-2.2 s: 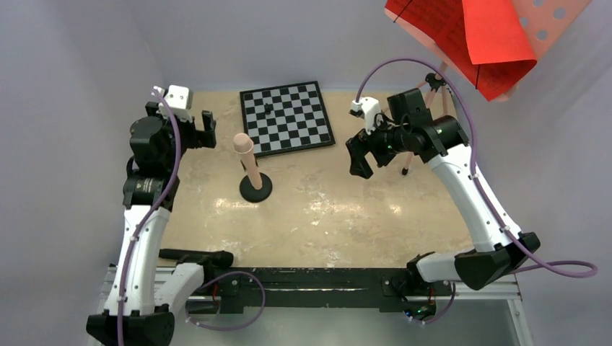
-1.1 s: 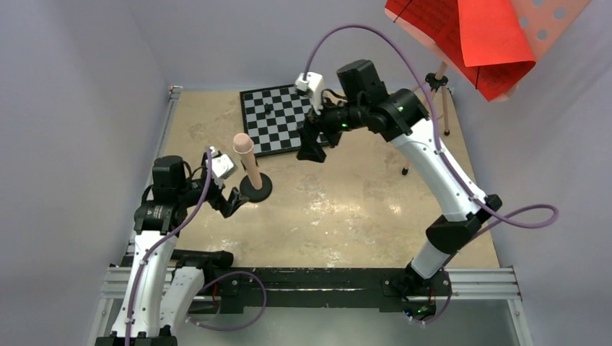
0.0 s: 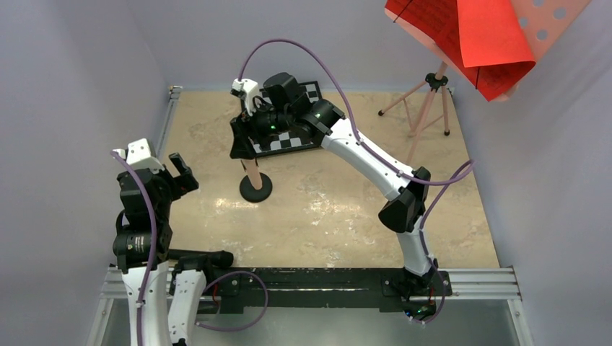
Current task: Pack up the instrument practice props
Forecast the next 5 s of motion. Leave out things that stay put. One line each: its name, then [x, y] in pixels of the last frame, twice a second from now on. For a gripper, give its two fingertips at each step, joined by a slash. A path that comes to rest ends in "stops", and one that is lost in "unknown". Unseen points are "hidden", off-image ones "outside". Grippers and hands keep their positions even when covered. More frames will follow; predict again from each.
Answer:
pink microphone: [249, 160] [265, 165] [284, 170] [292, 165] [298, 165] [299, 173] [301, 170] stops
black microphone stand: [253, 183] [265, 186] [278, 189] [280, 181] [283, 180] [287, 193] [290, 193] stops
robot's left gripper: [157, 180]/[188, 168] [173, 176]/[204, 171] [225, 179]/[243, 201] [247, 171]/[253, 198] [260, 168]/[262, 198] [265, 165]/[267, 195] [271, 160]/[272, 189] [276, 159]/[277, 187] [288, 154]/[286, 182] [294, 148]/[290, 172] [294, 160]/[290, 174]
robot's right gripper: [232, 154]/[245, 138] [242, 159]/[246, 146] [284, 173]/[278, 158] [299, 170]/[289, 153] [301, 175]/[291, 160] [300, 178]/[290, 164] [296, 176]/[287, 160] [302, 182]/[290, 157] [311, 161]/[305, 131] [331, 175]/[328, 144] [339, 184]/[339, 155]

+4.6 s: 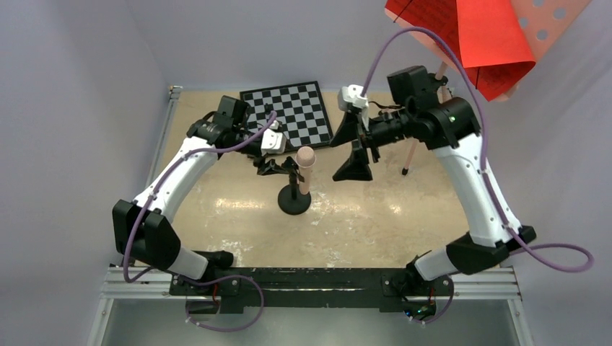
pink microphone: [305, 168] [305, 168] [305, 167] [306, 164] [305, 163] [306, 164] [328, 166] hidden hidden [438, 244] [436, 252]
robot's left gripper: [294, 149]/[290, 172] [294, 161]/[290, 174] stops
robot's right gripper: [333, 176]/[330, 145] [339, 184]/[338, 155] [323, 170]/[329, 145] [302, 171]/[305, 143] [297, 166]/[301, 141] [295, 162]/[299, 149] [318, 169]/[322, 154] [365, 184]/[369, 169] [415, 243]/[414, 228] [421, 251]/[421, 237] [416, 259]/[415, 239]

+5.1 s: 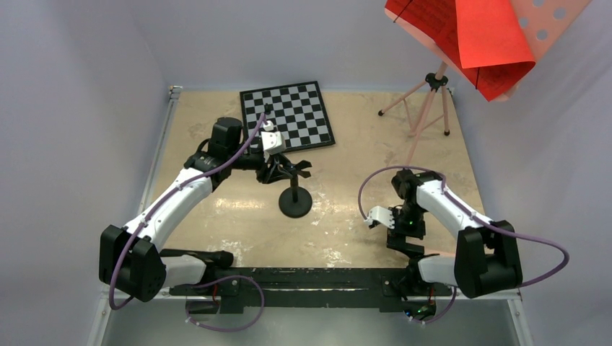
black microphone stand: [295, 193] [287, 191] [239, 172] [201, 174] [179, 180] stops
robot's left gripper: [290, 164]/[292, 175] [283, 162]/[286, 173] [217, 140]/[229, 146] [170, 152]/[184, 153] [156, 154]/[170, 154] [150, 159]/[178, 157] [135, 139]/[171, 138] [235, 89]/[254, 111] [313, 113]/[319, 131] [313, 118]/[320, 138] [309, 124]/[316, 145]
robot's right gripper: [414, 259]/[413, 235] [402, 234]/[405, 209] [384, 202]/[392, 179] [375, 197]/[385, 174] [375, 198]/[385, 175] [375, 198]/[384, 175] [374, 198]/[383, 176] [391, 200]/[409, 177] [415, 190]/[432, 182] [410, 146]/[429, 142] [411, 126]/[428, 123]

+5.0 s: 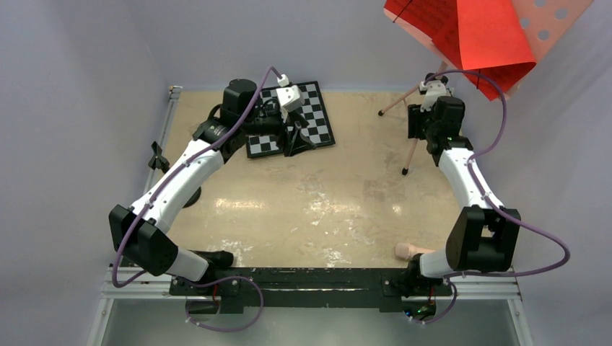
pink tripod music stand: [473, 59] [473, 59] [467, 61] [465, 63] [465, 63] [465, 58] [458, 60] [442, 70] [423, 79] [411, 83] [383, 88]
red sheet music page: [435, 17] [432, 17] [420, 19] [417, 22] [417, 22] [417, 18] [410, 25] [397, 41] [378, 61] [363, 71] [340, 73]
red sheet music page: [494, 45] [496, 45] [491, 49] [491, 51] [491, 51] [500, 42] [496, 44] [486, 54] [470, 70] [457, 78] [433, 76]
robot's left gripper: [309, 124]/[316, 145] [307, 126]/[315, 147] [307, 124]/[315, 146] [311, 130]/[318, 152] [316, 135]/[323, 156] [314, 138]/[321, 160] [314, 139]/[321, 160] [326, 146]/[331, 168] [355, 147]/[359, 163] [364, 146]/[365, 148] [341, 154]/[342, 157]
robot's right gripper: [411, 126]/[428, 123] [419, 123]/[423, 122] [412, 127]/[415, 126] [396, 144]/[396, 144] [392, 149]/[417, 142] [398, 129]/[416, 128] [407, 134]/[408, 133] [396, 155]/[397, 154] [387, 175]/[388, 174] [384, 177]/[385, 176] [362, 183]/[363, 182]

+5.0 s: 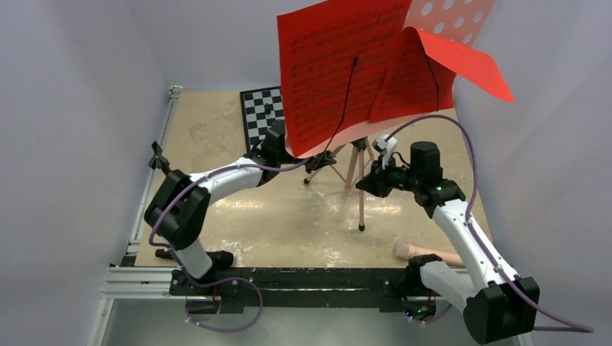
pink tripod music stand: [381, 88] [347, 93] [337, 96] stops
red sheet music page: [338, 74] [294, 77] [279, 78] stops
red sheet music page: [430, 75] [395, 82] [383, 85] [384, 85] [384, 85] [384, 85] [384, 85] [384, 85] [399, 71] [415, 56] [437, 35]
robot's left gripper: [335, 157]/[335, 160] [308, 161]/[309, 164] [304, 160]/[305, 164] [289, 155]/[297, 180] [278, 160]/[288, 187] [288, 188]/[292, 218] [284, 191]/[287, 221] [285, 187]/[290, 216] stops
robot's right gripper: [357, 185]/[358, 183] [330, 191]/[331, 189] [327, 213]/[337, 198] [335, 221]/[345, 202] [358, 227]/[371, 203] [404, 212]/[424, 181] [453, 153]/[491, 125] [440, 110]/[466, 86] [438, 79]/[440, 76] [455, 47]/[456, 47] outside

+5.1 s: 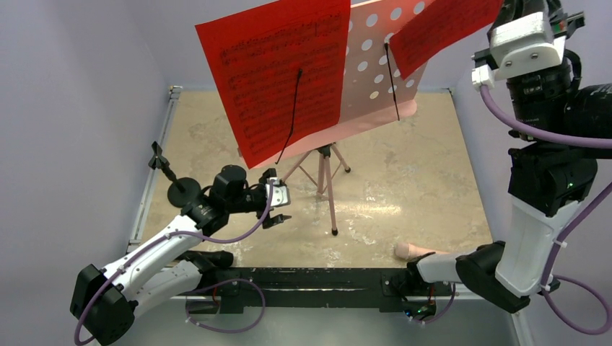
red sheet music page: [447, 26] [487, 36] [488, 91] [444, 136] [428, 193] [424, 197] [426, 187] [427, 185] [429, 189] [429, 183] [427, 180]
robot's right gripper: outside outside [528, 87]/[528, 87] [475, 144]/[475, 144] [454, 174]/[455, 174] [444, 164]/[444, 164] [444, 161]/[444, 161] [445, 162]/[445, 162] [452, 167]/[452, 167] [448, 155]/[449, 153] [443, 157]/[451, 146]

